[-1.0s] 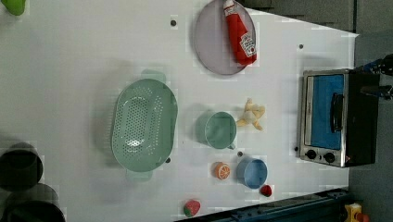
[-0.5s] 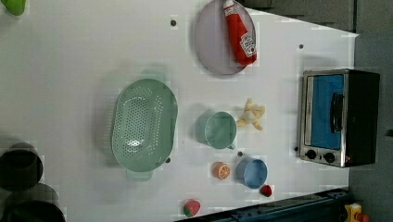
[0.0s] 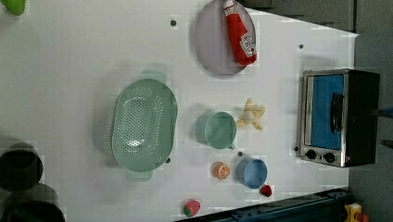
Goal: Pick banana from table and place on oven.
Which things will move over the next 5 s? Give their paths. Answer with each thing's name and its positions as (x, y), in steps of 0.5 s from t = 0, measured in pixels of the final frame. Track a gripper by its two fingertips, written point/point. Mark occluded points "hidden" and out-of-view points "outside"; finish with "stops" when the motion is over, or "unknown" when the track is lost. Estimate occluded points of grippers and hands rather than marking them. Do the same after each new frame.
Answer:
yellow peeled toy banana: (252, 115) (252, 115) (252, 115) (252, 115) (252, 112) (259, 107) (306, 99) (382, 93) (389, 96) (384, 112) (375, 120)
black robot gripper: (370, 113)/(382, 142) (285, 114)/(301, 135) (266, 108)/(281, 127) (247, 113)/(262, 130) (240, 119)/(251, 130) (247, 119)/(252, 124) (292, 113)/(296, 120) (365, 107)/(368, 117) (381, 104)/(385, 111) (376, 122)/(380, 129) (384, 116)/(391, 140)

